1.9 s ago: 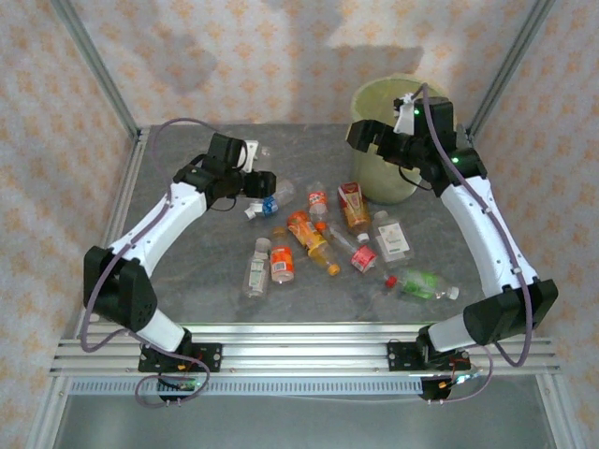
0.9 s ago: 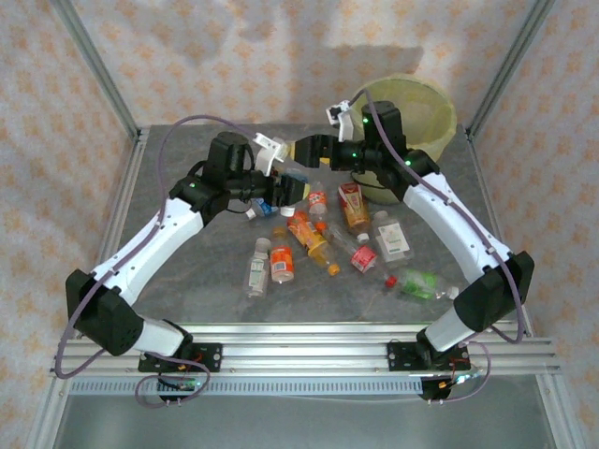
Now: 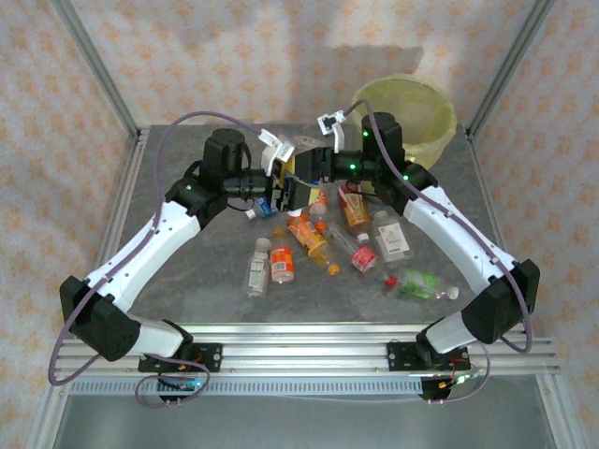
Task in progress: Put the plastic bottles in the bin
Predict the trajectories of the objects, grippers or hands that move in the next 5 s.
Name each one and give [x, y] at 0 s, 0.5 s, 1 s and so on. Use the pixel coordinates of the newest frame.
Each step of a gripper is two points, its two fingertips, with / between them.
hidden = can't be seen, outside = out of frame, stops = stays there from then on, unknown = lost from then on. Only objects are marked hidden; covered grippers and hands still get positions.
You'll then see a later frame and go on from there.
blue-label water bottle: [303, 174] [345, 134] [381, 94] [410, 103] hidden hidden hidden hidden hidden hidden hidden
clear bottle with white label: [257, 268] [257, 268] [257, 268] [257, 268] [257, 268] [257, 268] [257, 268] [257, 268] [257, 268] [254, 268] [247, 262]
robot's left gripper: [305, 177]/[318, 191] [287, 170]/[309, 188] [274, 167]/[301, 179] [271, 172]/[300, 183] [270, 182]/[300, 188] [264, 185]/[295, 189] [241, 203]/[276, 205] [241, 252]/[276, 257] [233, 271]/[267, 276] [234, 277]/[265, 282] [231, 279]/[257, 281]
robot's right gripper: [287, 164]/[295, 162] [322, 127]/[338, 128] [378, 69]/[399, 72] [405, 93]/[425, 94] [401, 119]/[426, 117] [396, 117]/[428, 115] [391, 103]/[428, 105] [381, 126]/[421, 129] [403, 136]/[443, 147] [402, 138]/[441, 149] [392, 140]/[431, 150]

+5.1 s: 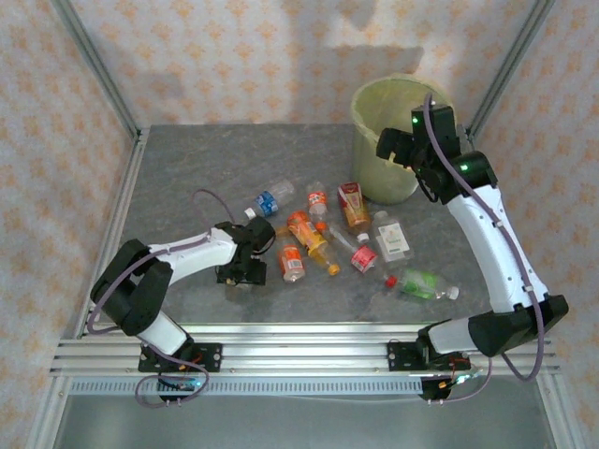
clear bottle with white label: [245, 261] [247, 247] [261, 213] [290, 193] [304, 185] [319, 166] [362, 120] [396, 83] [388, 99] [388, 120] hidden
clear bottle with orange label: [290, 256] [293, 256] [292, 257] [287, 260] [279, 264] [273, 268] [270, 270] [272, 268] [281, 265] [284, 263] [279, 266]
robot's left gripper: [232, 279]/[256, 280] [232, 271]/[253, 272] [251, 228]/[273, 229] [292, 196]/[310, 200] [298, 198]/[315, 203] [267, 208]/[299, 213] [226, 266]/[252, 264] [226, 274]/[251, 273] [229, 270]/[254, 269] [231, 265]/[257, 263] [232, 263]/[259, 261]
robot's right gripper: [389, 141]/[428, 151] [375, 145]/[412, 155] [340, 152]/[366, 161] [305, 148]/[323, 152] [294, 149]/[309, 152] [311, 139]/[322, 140] [358, 74]/[373, 75] [405, 43]/[420, 47] [402, 67]/[412, 74] [396, 81]/[412, 97] [401, 88]/[423, 105]

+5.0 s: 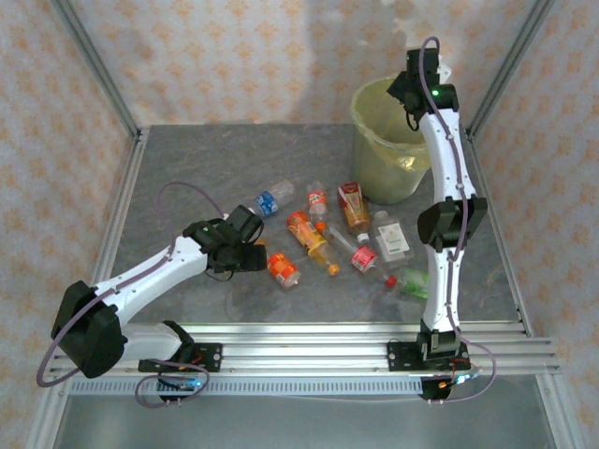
clear bottle with orange label: [279, 266] [274, 268] [277, 267] [278, 264] [272, 262] [271, 257] [284, 233] [296, 209] [306, 190] stops
robot's left gripper: [232, 263]/[259, 261] [232, 265]/[265, 259] [244, 268]/[277, 258] [256, 268]/[288, 260] [259, 272]/[283, 267] [258, 259]/[277, 257] [277, 218]/[295, 223] [303, 192]/[318, 200] [309, 191]/[323, 199] [308, 189]/[323, 197] [307, 185]/[322, 193]
robot's right gripper: [401, 88]/[424, 105] [399, 81]/[435, 98] [401, 110]/[438, 125] [400, 114]/[437, 129] [401, 119]/[436, 135] [385, 129]/[418, 143] [350, 134]/[377, 144] [316, 152]/[336, 157] [307, 153]/[323, 156] [306, 152]/[322, 154] [303, 163]/[314, 164]

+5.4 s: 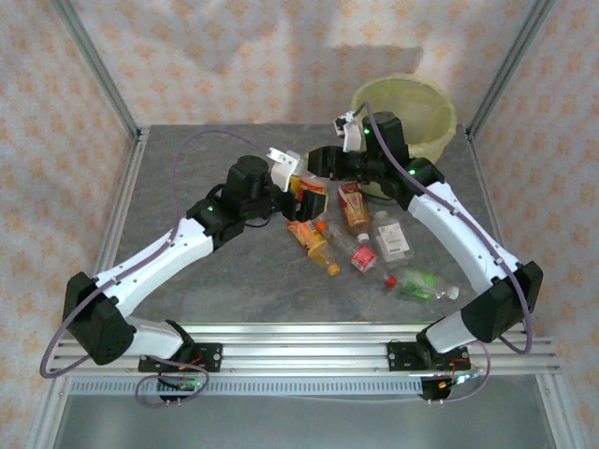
clear bottle with orange label: [310, 187] [338, 151] [388, 103] [391, 123] [386, 146] stops
blue-label water bottle: hidden [271, 199] [271, 199] [271, 199] [271, 199] [271, 199] [271, 199] [271, 199] [270, 199] [261, 198] [259, 196]
robot's left gripper: [304, 182]/[326, 196] [283, 167]/[313, 180] [248, 165]/[284, 169] [236, 173]/[273, 171] [235, 175]/[271, 170] [234, 173]/[270, 167] [239, 174]/[273, 179] [248, 186]/[278, 197] [252, 193]/[280, 204] [240, 200]/[268, 205] [245, 209]/[265, 211]
robot's right gripper: [306, 162]/[316, 162] [339, 106]/[354, 106] [393, 69]/[408, 74] [394, 98]/[407, 103] [375, 117]/[393, 124] [371, 104]/[402, 115] [389, 104]/[424, 117] [403, 141]/[438, 158] [397, 155]/[431, 172] [394, 157]/[428, 174] [390, 157]/[423, 173]

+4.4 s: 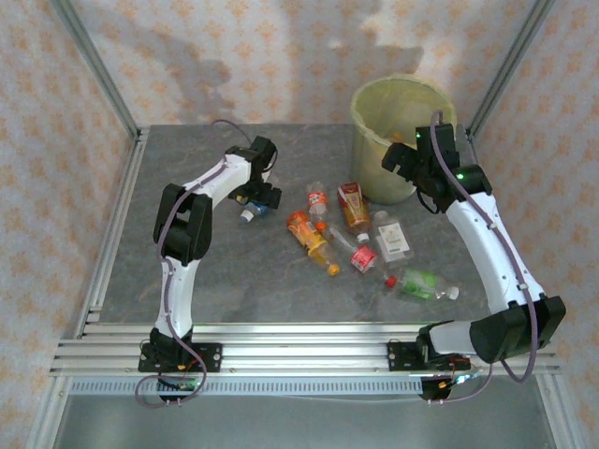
blue-label water bottle: [262, 198] [259, 196] [260, 193] [279, 178] [297, 164] [301, 159] [303, 160] [310, 158] [365, 105] [393, 78] hidden
robot's left gripper: [242, 198]/[270, 205] [243, 209]/[265, 212] [247, 206]/[264, 208] [259, 183]/[277, 184] [295, 182]/[310, 186] [299, 180]/[312, 183] [302, 181]/[314, 185] [294, 177]/[316, 186] [269, 166]/[296, 176] [264, 167]/[293, 176] [263, 171]/[293, 179]
robot's right gripper: [394, 157]/[428, 174] [391, 156]/[424, 173] [384, 158]/[416, 174] [361, 153]/[388, 168] [322, 148]/[340, 159] [297, 153]/[314, 159] [296, 150]/[308, 154] [302, 151]/[311, 153] [355, 94]/[373, 99] [393, 60]/[413, 67] [397, 78]/[418, 77]

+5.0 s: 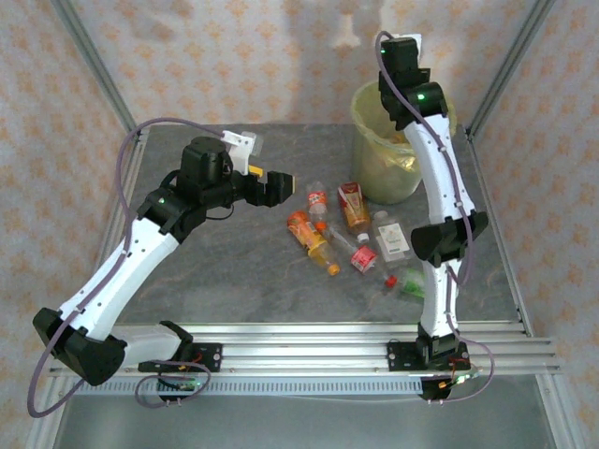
orange juice bottle: [312, 241] [312, 241] [312, 241] [312, 241] [312, 241] [312, 241] [312, 241] [312, 241] [309, 245] [302, 247] [294, 249]
red-label cola bottle: [359, 254] [359, 254] [359, 254] [359, 254] [359, 254] [359, 254] [359, 254] [359, 254] [358, 257] [353, 261] [348, 266]
robot's left gripper: [263, 171]/[293, 179] [265, 172]/[295, 180] [265, 172]/[295, 180] [265, 173]/[295, 180] [240, 177]/[274, 175] [252, 214]/[285, 204] [279, 233]/[311, 224] [291, 238]/[322, 230] [290, 246]/[322, 239] [282, 257]/[309, 251] [283, 257]/[303, 253]
robot's right gripper: [397, 77]/[418, 77] [399, 99]/[418, 94] [413, 103]/[437, 97] [402, 104]/[437, 95] [390, 94]/[429, 91] [399, 135]/[440, 142] [406, 167]/[445, 180] [402, 172]/[440, 185] stops

